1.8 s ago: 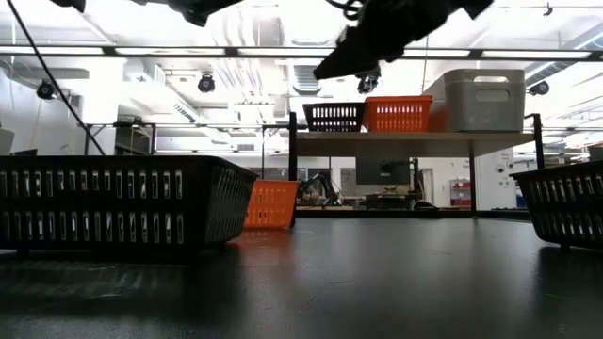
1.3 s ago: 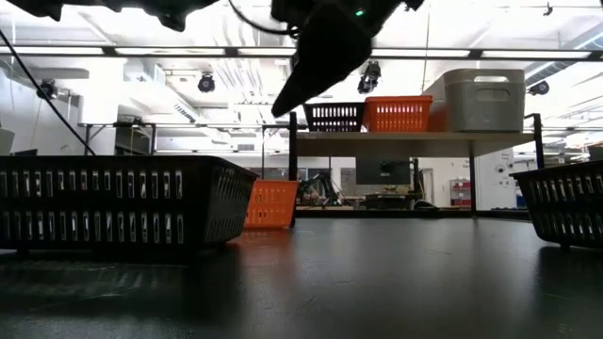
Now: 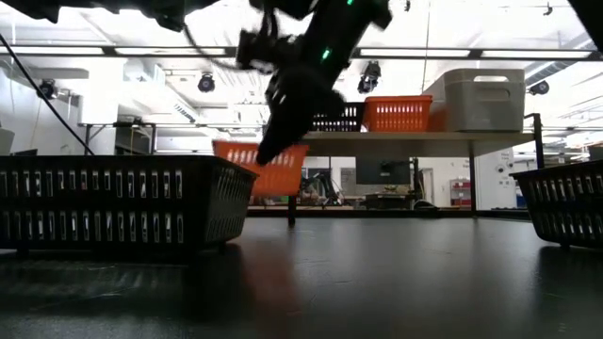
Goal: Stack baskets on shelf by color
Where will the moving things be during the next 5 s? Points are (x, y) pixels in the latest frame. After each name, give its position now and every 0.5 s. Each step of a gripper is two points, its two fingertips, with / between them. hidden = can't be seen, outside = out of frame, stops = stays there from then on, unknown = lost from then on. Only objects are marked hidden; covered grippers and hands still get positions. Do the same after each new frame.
orange slotted basket: (261, 169) (293, 52) (327, 1) (368, 23) (384, 66) (389, 79) (393, 84) (397, 92) (399, 105) (400, 110) (401, 110)
right gripper: (261, 164)/(258, 158) (301, 36)/(300, 32) (338, 0)/(336, 0) (369, 20)/(368, 17) (385, 57)/(384, 54) (391, 69)/(390, 66) (396, 75)/(394, 71) (398, 80)/(396, 76) (391, 73)/(388, 70) (382, 59)/(379, 55) (377, 44)/(374, 40)

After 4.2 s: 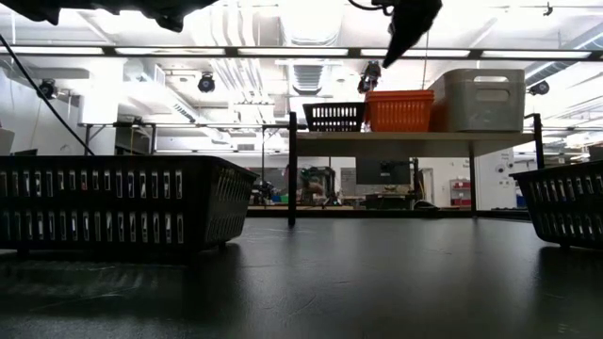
black slotted basket: (119, 203) (119, 203) (119, 203) (119, 203) (119, 203) (119, 203) (119, 203) (116, 203) (141, 195) (222, 150) (257, 60)
left gripper: (221, 0)/(218, 0) (223, 0)/(219, 0) (224, 0)/(220, 0) (225, 0)/(221, 0) (239, 7)/(236, 4) (253, 14)/(250, 8) (263, 16)/(261, 8) (267, 11)/(264, 5) (262, 11)/(260, 5) (239, 12)/(237, 5) (213, 14)/(210, 5)
right gripper: (385, 68)/(383, 64) (380, 53)/(377, 49) (375, 38)/(372, 34) (370, 24)/(367, 19) (339, 43)/(335, 37) (308, 63)/(303, 55) (273, 107)/(256, 97) (244, 176)/(217, 162) (231, 198)/(219, 185) (254, 136)/(251, 130) (263, 41)/(260, 38)

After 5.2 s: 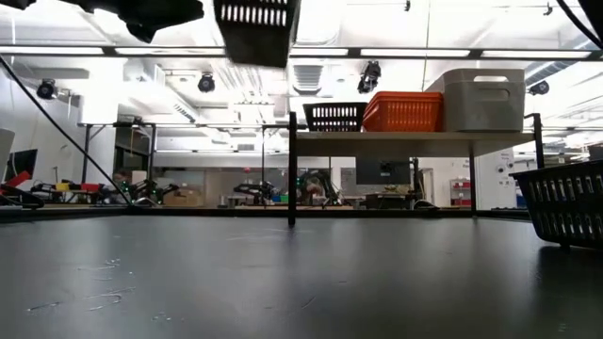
black slotted basket: (258, 17) (281, 41) (304, 65) (327, 89) (330, 105) (332, 114) stops
left gripper: (204, 14)/(201, 5) (205, 15)/(202, 5) (206, 15)/(203, 6) (207, 16)/(204, 7) (207, 16)/(204, 7) (208, 14)/(206, 5) (209, 12)/(207, 3) (209, 11)/(207, 3) (210, 11)/(208, 2) (213, 9)/(211, 2) (228, 9)/(226, 1)
right gripper: (254, 0)/(253, 0) (278, 27)/(276, 25) (301, 53)/(300, 50) (324, 80)/(323, 75) (329, 94)/(327, 89) (313, 96)/(310, 91) (288, 94)/(285, 89) (294, 105)/(293, 101) (284, 81)/(281, 77) (269, 60)/(264, 55) (281, 105)/(276, 98)

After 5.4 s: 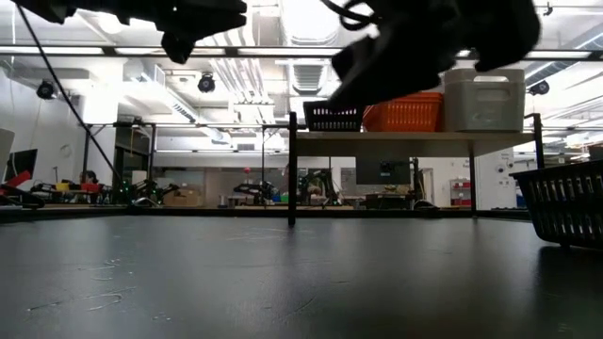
left gripper: (246, 21)/(246, 7) (271, 0)/(268, 0) (253, 0)/(249, 0) (211, 24)/(209, 13) (198, 17)/(197, 7) (190, 13)/(189, 4) (199, 23)/(201, 9) (232, 56)/(235, 46) outside outside (0, 109)/(0, 99)
right gripper: (331, 110)/(328, 103) (358, 129)/(353, 120) (302, 82)/(299, 73) (187, 92)/(181, 83) (100, 101)/(92, 85) (52, 94)/(43, 77) (159, 27)/(154, 22) (335, 4)/(332, 0) (376, 8)/(373, 3) (395, 9)/(391, 3) (397, 8)/(393, 2)

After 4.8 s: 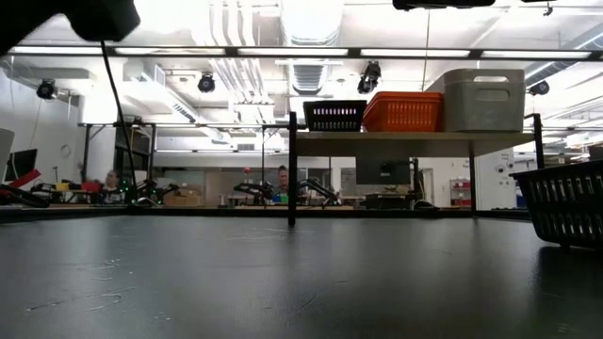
white bin with handle cutouts: (2, 171) (5, 172) (64, 176) (167, 184) (228, 188) (228, 188) (228, 188) (228, 188) (228, 188) (230, 182) (286, 60)
left gripper: (0, 83)/(0, 71) (0, 149)/(0, 141) (62, 142)/(66, 135) (178, 155)/(178, 148) (248, 142)/(241, 134) (242, 102)/(232, 94) (229, 72)/(225, 64) (217, 41)/(218, 34) (217, 35)/(220, 27) (217, 38)/(219, 30) (220, 25)/(221, 17)
right gripper: (397, 8)/(393, 2) (397, 8)/(393, 2) (397, 8)/(393, 2) (397, 10)/(393, 2) (401, 27)/(392, 5) (368, 64)/(360, 35) (305, 100)/(306, 82) (243, 135)/(253, 128) (236, 169)/(239, 158) (239, 151)/(237, 144) (324, 17)/(322, 10)

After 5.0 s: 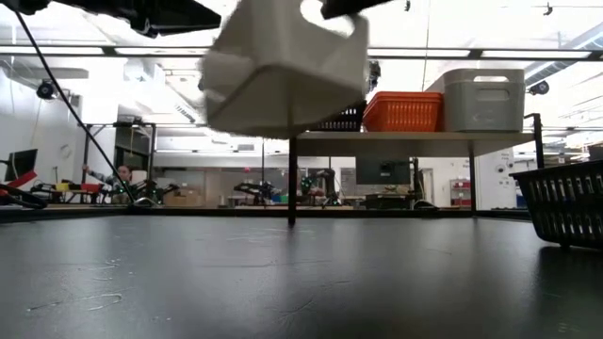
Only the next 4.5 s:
white bin with handle cutouts: (286, 60) (347, 36) (408, 12) (451, 20) (473, 17) (464, 27) (448, 41) (438, 28) (463, 33) (457, 47)
right gripper: (324, 17)/(322, 10) (374, 9)/(372, 6) (423, 2)/(422, 1) (469, 0)/(467, 0) (490, 0)/(488, 0) (475, 5)/(474, 3) (453, 12)/(452, 8) (446, 4)/(445, 0) (473, 0)/(472, 0) (470, 17)/(469, 12)

